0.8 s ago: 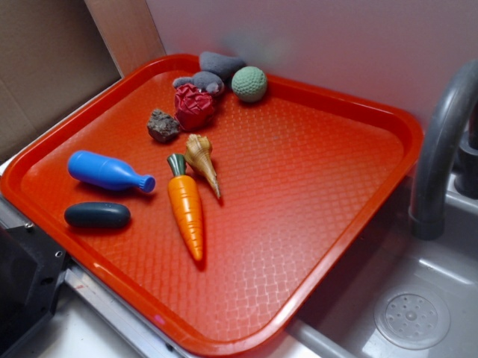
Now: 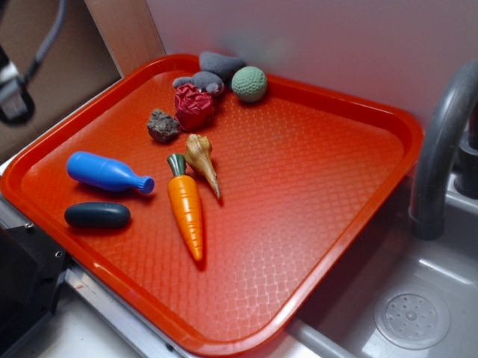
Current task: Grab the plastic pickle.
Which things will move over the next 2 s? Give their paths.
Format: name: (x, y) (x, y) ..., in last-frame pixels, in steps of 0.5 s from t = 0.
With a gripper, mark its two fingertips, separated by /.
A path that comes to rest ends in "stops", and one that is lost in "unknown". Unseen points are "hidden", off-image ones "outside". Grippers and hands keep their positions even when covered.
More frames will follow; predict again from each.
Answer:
dark green plastic pickle: (97, 216) (97, 216) (91, 205) (75, 179) (60, 152)
blue plastic bottle: (106, 172) (109, 169) (116, 164) (127, 157) (137, 150)
robot's right gripper: outside/(21, 82) (62, 137)/(76, 166) (112, 185)/(128, 216) (122, 183)/(134, 205) (100, 143)/(113, 159)

